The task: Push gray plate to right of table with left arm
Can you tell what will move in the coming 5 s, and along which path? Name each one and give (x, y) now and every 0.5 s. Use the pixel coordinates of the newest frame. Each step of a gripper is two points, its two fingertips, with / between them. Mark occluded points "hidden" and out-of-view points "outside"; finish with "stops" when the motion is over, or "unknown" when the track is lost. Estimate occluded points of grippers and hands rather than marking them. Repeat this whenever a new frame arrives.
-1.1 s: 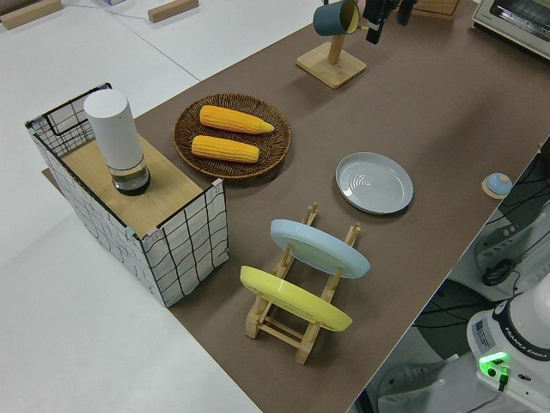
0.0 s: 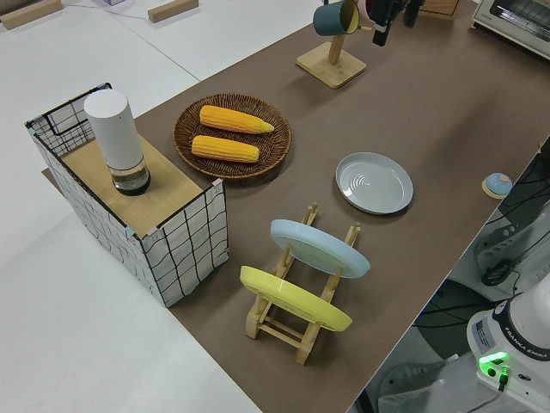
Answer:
gray plate: (374, 182) (374, 182) (374, 182) (374, 182) (374, 182) (374, 183) (373, 183) (388, 165) (413, 134) (438, 103) (445, 96)
black robot gripper: (379, 45)/(408, 26) (378, 97)/(406, 76) (375, 145)/(403, 122) (366, 170)/(394, 146) (358, 195)/(385, 171) (351, 213)/(376, 192) (353, 208)/(364, 199) (373, 188)/(378, 183) (405, 157)/(409, 152) (436, 126)/(441, 121) (436, 112)/(444, 103)

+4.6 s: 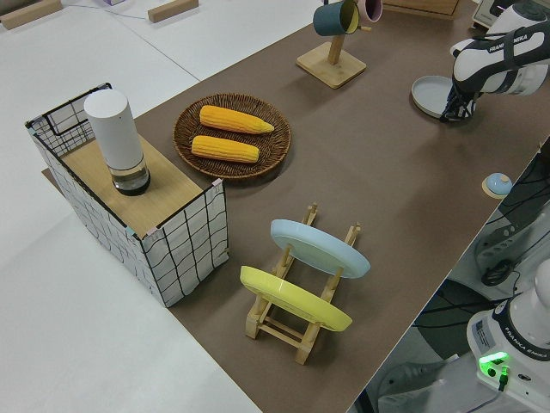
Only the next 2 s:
black robot gripper: (443, 120)/(447, 114) (434, 110)/(443, 100) (426, 100)/(439, 86) (412, 90)/(430, 71) (378, 79)/(403, 60)

